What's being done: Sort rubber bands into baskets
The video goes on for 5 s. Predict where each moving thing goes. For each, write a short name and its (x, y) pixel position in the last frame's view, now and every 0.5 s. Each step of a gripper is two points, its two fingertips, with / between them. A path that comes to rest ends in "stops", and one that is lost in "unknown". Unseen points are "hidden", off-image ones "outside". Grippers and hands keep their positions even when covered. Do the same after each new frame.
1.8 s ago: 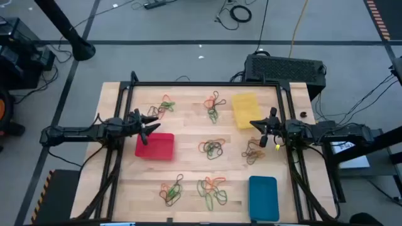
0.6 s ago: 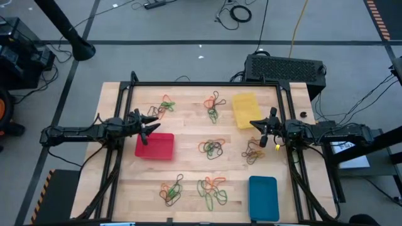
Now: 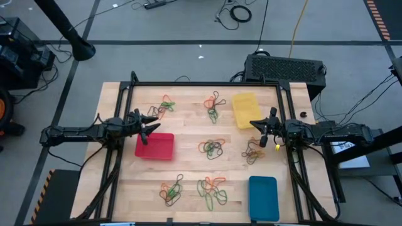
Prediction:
robot's left gripper: (159, 119)/(161, 125) (159, 119)/(161, 125) (159, 119)/(161, 125) (159, 119)/(161, 125) (159, 118)/(161, 124) (159, 119)/(161, 124) (161, 123)/(161, 129) (166, 146)/(163, 153) (168, 165)/(166, 173) (172, 175)/(171, 182) (174, 177)/(174, 178)
robot's right gripper: (249, 122)/(249, 122) (249, 122)/(249, 122) (249, 122)/(249, 122) (249, 122)/(249, 122) (249, 121)/(249, 121) (249, 116)/(249, 116) (231, 128)/(231, 128) (202, 159)/(202, 159) (193, 180)/(193, 180) (196, 179)/(196, 178) (197, 182)/(196, 175)

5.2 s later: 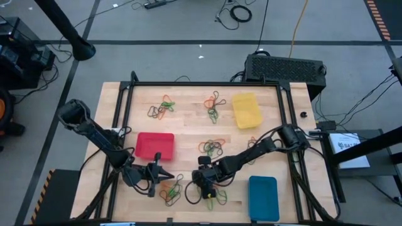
green rubber band: (202, 188) (204, 186) (209, 181) (228, 146) hidden hidden (246, 104) stops
robot's right gripper: (199, 185)/(198, 178) (200, 183)/(200, 182) (202, 166)/(202, 166) (235, 114)/(235, 114) (251, 98)/(252, 97) (248, 102)/(251, 99) (237, 135)/(240, 131) (217, 152)/(219, 147) (212, 160)/(213, 154) (242, 166)/(244, 161) (247, 162)/(250, 157)

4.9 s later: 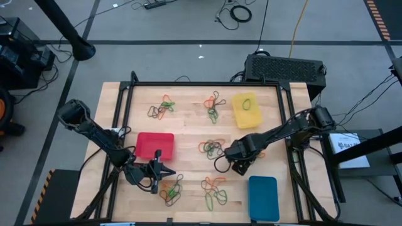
green rubber band: hidden hidden hidden hidden hidden (223, 128) hidden hidden hidden (243, 110) (243, 110)
robot's left gripper: (176, 173)/(176, 174) (176, 173)/(176, 174) (176, 173)/(176, 174) (176, 173)/(176, 173) (176, 173)/(176, 173) (176, 157)/(176, 157) (157, 126)/(157, 126) (160, 118)/(160, 119) (172, 122)/(172, 123) (174, 110)/(175, 111) (177, 111)/(177, 111)
robot's right gripper: (246, 162)/(249, 157) (249, 162)/(252, 157) (250, 162)/(252, 160) (250, 160)/(250, 160) (251, 140)/(251, 140) (246, 111)/(246, 111) (246, 102)/(246, 102) (241, 106)/(242, 105) (232, 101)/(235, 96) (211, 115)/(213, 111) (212, 121)/(213, 118)

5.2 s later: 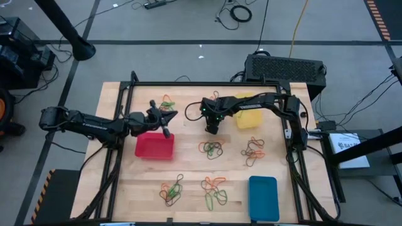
robot's left gripper: (178, 112)/(178, 113) (179, 116)/(179, 117) (179, 116)/(179, 117) (179, 117)/(179, 118) (179, 117)/(179, 118) (178, 113)/(178, 113) (168, 103)/(169, 103) (164, 104)/(164, 105) (154, 100)/(155, 101) (148, 98)/(149, 98) (155, 101)/(156, 101)
robot's right gripper: (212, 121)/(213, 118) (215, 123)/(215, 123) (216, 110)/(216, 110) (241, 102)/(241, 102) (243, 106)/(243, 106) (243, 108)/(245, 105) (243, 106)/(244, 103) (213, 93)/(214, 90) (185, 97)/(186, 94) (180, 101)/(180, 98) (187, 108)/(187, 105)

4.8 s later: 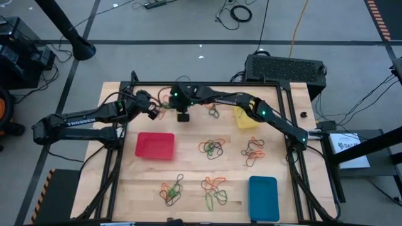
green rubber band: (168, 105) (168, 105) (168, 105) (168, 105) hidden hidden hidden hidden hidden hidden (200, 126)
robot's left gripper: (150, 96)/(150, 97) (161, 99)/(162, 99) (170, 99)/(170, 100) (172, 100)/(172, 102) (175, 97)/(177, 104) (173, 100)/(175, 106) (173, 101)/(174, 106) (178, 99)/(178, 99) (187, 101)/(187, 101) (202, 120)/(202, 120) (204, 123)/(204, 123)
robot's right gripper: (176, 107)/(176, 104) (204, 108)/(204, 105) (221, 121)/(222, 118) (224, 132)/(224, 128) (224, 132)/(224, 129) (224, 132)/(224, 129) (224, 132)/(224, 129) (223, 132)/(223, 128) (216, 130)/(216, 126) (206, 126)/(207, 122) (203, 134)/(203, 123)

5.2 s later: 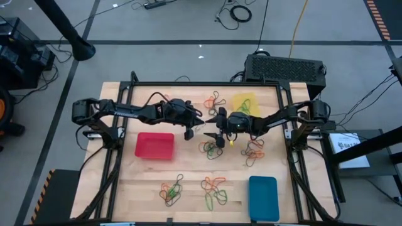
green rubber band: (200, 126) (202, 126) (204, 125) (206, 123) hidden hidden hidden hidden hidden (241, 118) (241, 118)
robot's left gripper: (204, 123)/(204, 123) (204, 123)/(204, 123) (204, 123)/(204, 124) (200, 116)/(201, 122) (180, 111)/(182, 117) (158, 97)/(161, 101) (154, 93)/(159, 97) (159, 101)/(162, 107) (160, 104)/(163, 110) (162, 108)/(165, 114) (162, 109)/(164, 115)
robot's right gripper: (204, 133)/(205, 122) (203, 131)/(204, 120) (203, 127)/(203, 124) (212, 114)/(212, 114) (242, 106)/(242, 106) (244, 113)/(244, 112) (247, 114)/(249, 111) (212, 133)/(212, 129) (192, 171)/(191, 167) (179, 187)/(177, 183) (179, 191)/(178, 187)

